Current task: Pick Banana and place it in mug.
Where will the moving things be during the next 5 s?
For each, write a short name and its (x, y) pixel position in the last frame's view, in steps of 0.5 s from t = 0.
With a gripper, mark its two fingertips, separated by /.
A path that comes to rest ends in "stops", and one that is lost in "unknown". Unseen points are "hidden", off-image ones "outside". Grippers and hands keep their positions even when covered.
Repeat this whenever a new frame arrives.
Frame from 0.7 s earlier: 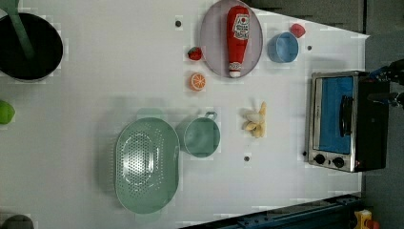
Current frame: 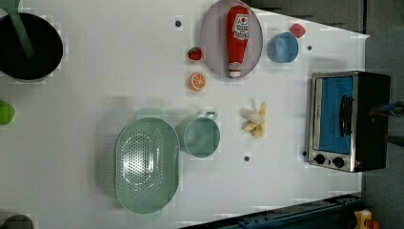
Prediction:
peeled toy banana: (256, 121) (256, 121) (256, 121) (255, 122) (254, 122) (266, 122) (285, 121) (290, 126) (255, 139) (220, 143) (204, 143)
black robot gripper: (371, 111)/(386, 139) (323, 113)/(332, 131) (275, 116)/(279, 123) (253, 118)/(255, 120) (249, 119)/(250, 122) (260, 118)/(261, 121) (278, 117)/(279, 120) (283, 121)/(284, 125) (248, 135)/(250, 138) (217, 138)/(219, 141) (210, 137)/(215, 140)

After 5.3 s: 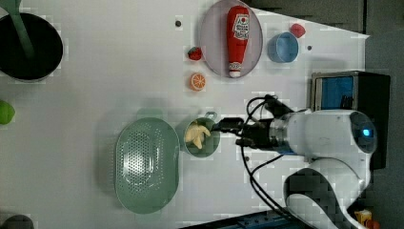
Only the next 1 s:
black robot gripper: (211, 127)/(220, 130) (288, 116)/(298, 132) (364, 105)/(376, 134)

